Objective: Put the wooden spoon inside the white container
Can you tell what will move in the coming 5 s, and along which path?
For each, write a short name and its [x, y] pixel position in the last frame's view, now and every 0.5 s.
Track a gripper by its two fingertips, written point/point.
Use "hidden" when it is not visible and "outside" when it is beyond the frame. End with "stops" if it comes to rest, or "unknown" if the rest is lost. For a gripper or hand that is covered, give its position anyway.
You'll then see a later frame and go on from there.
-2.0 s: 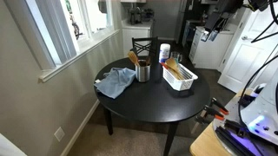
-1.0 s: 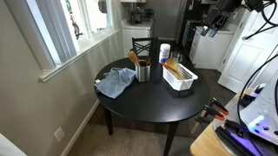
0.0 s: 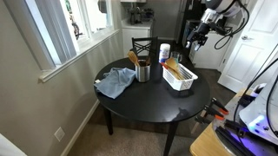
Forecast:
gripper: [196, 51]/[188, 48] [182, 51]/[174, 49] [179, 50]/[172, 48] [179, 50]/[171, 48] [177, 51]/[171, 50] [168, 52]/[165, 53] [161, 50]/[160, 53] [158, 48]/[160, 51] [158, 48]/[160, 51] [157, 51]/[160, 54] [155, 55]/[160, 58]

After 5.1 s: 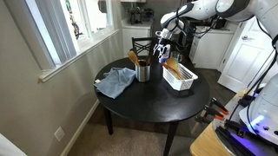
dark wooden spoon: [145, 67] [145, 67] [145, 67] [145, 67] [145, 67] [147, 66] [148, 63] [149, 60] [151, 57] [153, 50] [159, 47]
gripper: [154, 56]/[159, 58] [150, 56]/[156, 58] [149, 57]/[155, 59] [149, 58]/[155, 59] [148, 58]/[155, 59] [149, 60]/[153, 61] [151, 61]/[152, 61] [151, 59]/[151, 59] [151, 50]/[152, 50] [152, 42]/[153, 42] [158, 38]/[159, 38]

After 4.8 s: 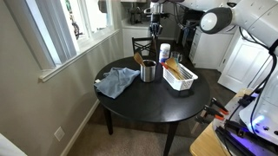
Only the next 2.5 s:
dark wooden spoon: [156, 46] [164, 48] [168, 54] [171, 60] [172, 67] [173, 71]
gripper: [155, 39]/[156, 39] [162, 38]/[163, 38] [167, 43]/[167, 43] [168, 51]/[169, 51] [169, 56]/[170, 55] [167, 56]/[172, 55]

